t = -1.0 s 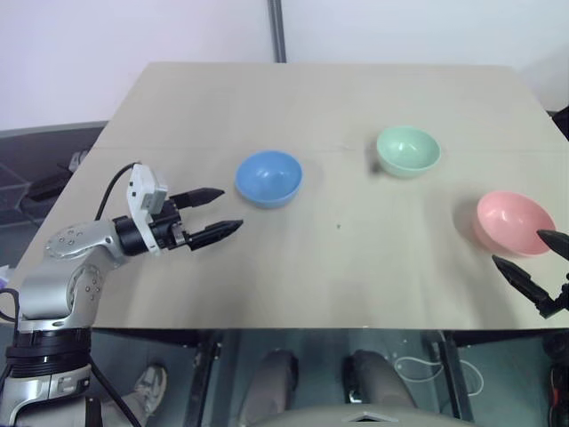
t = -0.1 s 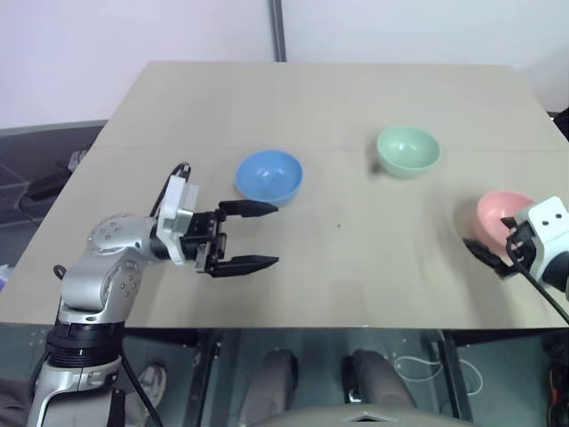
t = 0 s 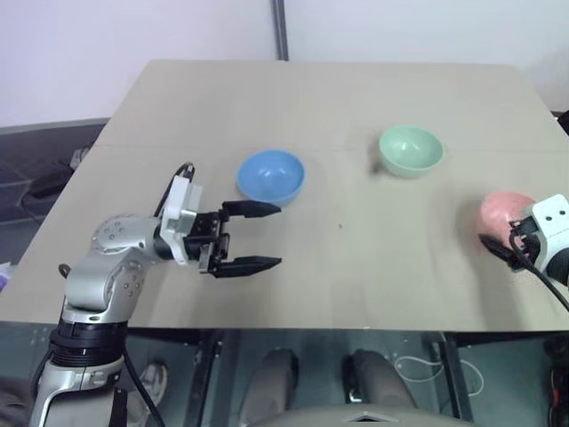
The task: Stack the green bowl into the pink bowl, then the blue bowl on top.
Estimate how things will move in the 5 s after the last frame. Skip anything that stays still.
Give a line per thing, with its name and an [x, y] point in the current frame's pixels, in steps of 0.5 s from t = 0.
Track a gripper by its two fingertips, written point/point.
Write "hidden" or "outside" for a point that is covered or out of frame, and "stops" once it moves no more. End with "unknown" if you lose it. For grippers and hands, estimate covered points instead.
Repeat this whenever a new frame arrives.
pink bowl: [514, 222] [503, 208] [378, 213] [366, 211] [362, 210] [365, 211] [373, 205] [376, 204] [376, 204] [374, 202] [371, 200]
green bowl: [408, 151] [408, 151] [408, 151] [404, 149] [405, 136] [413, 113] [370, 197] [378, 197] [378, 197] [376, 195] [374, 192]
blue bowl: [269, 178] [269, 178] [269, 178] [269, 178] [269, 178] [269, 178] [269, 178] [274, 174] [285, 162] [333, 168] [374, 191]
left gripper: [282, 210]/[283, 260] [273, 206]/[280, 252] [256, 211]/[267, 253] [259, 212]/[270, 254] [259, 211]/[272, 253] [256, 208]/[272, 249] [253, 189]/[275, 222] [261, 172]/[275, 211] [288, 188]/[297, 198] [305, 176]/[313, 200] [307, 172]/[315, 215]
right gripper: [508, 222]/[477, 234] [476, 222]/[461, 228] [370, 229]/[357, 250] [409, 180]/[393, 201] [417, 156]/[403, 172] [404, 146]/[395, 156] [385, 189]/[374, 228] [398, 200]/[377, 237] [414, 203]/[387, 235] [437, 210]/[404, 242] [461, 219]/[421, 250]

